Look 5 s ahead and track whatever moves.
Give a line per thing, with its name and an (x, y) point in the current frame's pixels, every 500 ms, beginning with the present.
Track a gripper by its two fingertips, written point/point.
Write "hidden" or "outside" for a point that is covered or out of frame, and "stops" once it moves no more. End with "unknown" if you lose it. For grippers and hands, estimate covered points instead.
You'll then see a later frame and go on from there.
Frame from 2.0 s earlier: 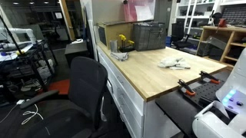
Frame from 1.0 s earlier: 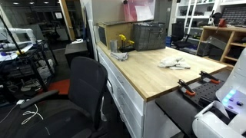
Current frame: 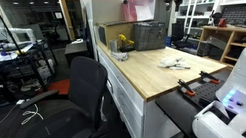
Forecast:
off-white towel: (174, 63) (174, 63) (174, 63) (174, 63) (174, 63) (174, 63) (174, 63) (174, 63) (174, 63) (174, 62) (170, 61)
gripper: (176, 12)/(168, 11) (171, 23)/(162, 23) (168, 32)/(158, 32) (167, 32)/(157, 32) (168, 41)/(158, 41) (172, 53)/(162, 52) (172, 60)/(162, 58) (171, 65)/(160, 62) (165, 68)/(161, 66) (162, 63)/(162, 63) (157, 49)/(157, 48)

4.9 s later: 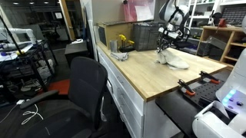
off-white towel: (172, 60) (163, 63) (155, 65) (151, 66) (151, 66) (151, 66) (151, 66) (151, 66) (150, 66) (151, 64) (156, 59)
gripper: (159, 53)/(158, 53) (153, 41)/(152, 40) (147, 43)/(144, 42) (155, 46)/(146, 42) (166, 55)/(156, 51) (169, 61)/(159, 58) (171, 64)/(161, 61) (170, 66)/(163, 63) (166, 65)/(165, 64) (165, 60)/(165, 60) (166, 45)/(165, 44)

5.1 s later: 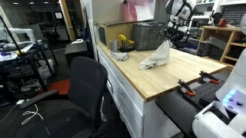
off-white towel: (158, 57) (161, 54) (163, 50) (169, 44) (168, 48) (167, 54) (166, 58) stops
gripper: (167, 42)/(166, 42) (170, 39)/(170, 39) (170, 31)/(169, 31) (172, 21)/(171, 21) (171, 24)/(171, 24) (173, 29)/(173, 29) (175, 32)/(169, 31) (168, 39)/(158, 36) (164, 48)/(156, 43) (165, 59)/(157, 54) (166, 63)/(158, 59)

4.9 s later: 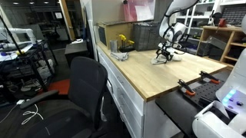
off-white towel: (166, 58) (166, 58) (166, 58) (165, 58) (165, 57) (165, 54) (167, 48) (174, 43) (174, 43) (173, 43) (172, 44)
gripper: (165, 63)/(158, 59) (167, 64)/(159, 59) (165, 64)/(161, 61) (161, 62)/(161, 62) (160, 57)/(160, 57) (162, 46)/(162, 46) (167, 37)/(167, 37) (175, 28)/(175, 28) (176, 21)/(176, 21) (176, 22)/(175, 21) (173, 21)/(172, 21)

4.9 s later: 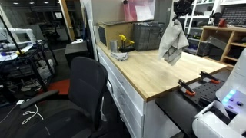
off-white towel: (173, 43) (166, 52) (159, 61) (159, 61) (159, 61) (159, 61) (159, 61) (159, 61) (158, 61) (159, 59) (167, 58)
gripper: (174, 21)/(174, 21) (169, 22)/(165, 21) (171, 31)/(162, 29) (176, 43)/(166, 40) (175, 54)/(165, 49) (177, 65)/(167, 61) (175, 69)/(166, 64) (170, 65)/(165, 62) (166, 61)/(166, 61) (168, 55)/(167, 55) (175, 47)/(175, 47)

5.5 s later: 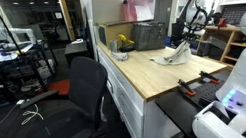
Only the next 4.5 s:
off-white towel: (175, 56) (181, 54) (180, 59) (180, 59) (180, 59) (180, 59) (180, 59) (180, 59) (180, 59) (173, 61)
gripper: (187, 44)/(186, 44) (193, 41)/(192, 41) (193, 41)/(186, 40) (182, 40)/(171, 38) (176, 46)/(165, 44) (174, 51)/(165, 51) (173, 56)/(164, 56) (172, 59)/(167, 59) (171, 59)/(170, 59) (165, 59)/(164, 59)

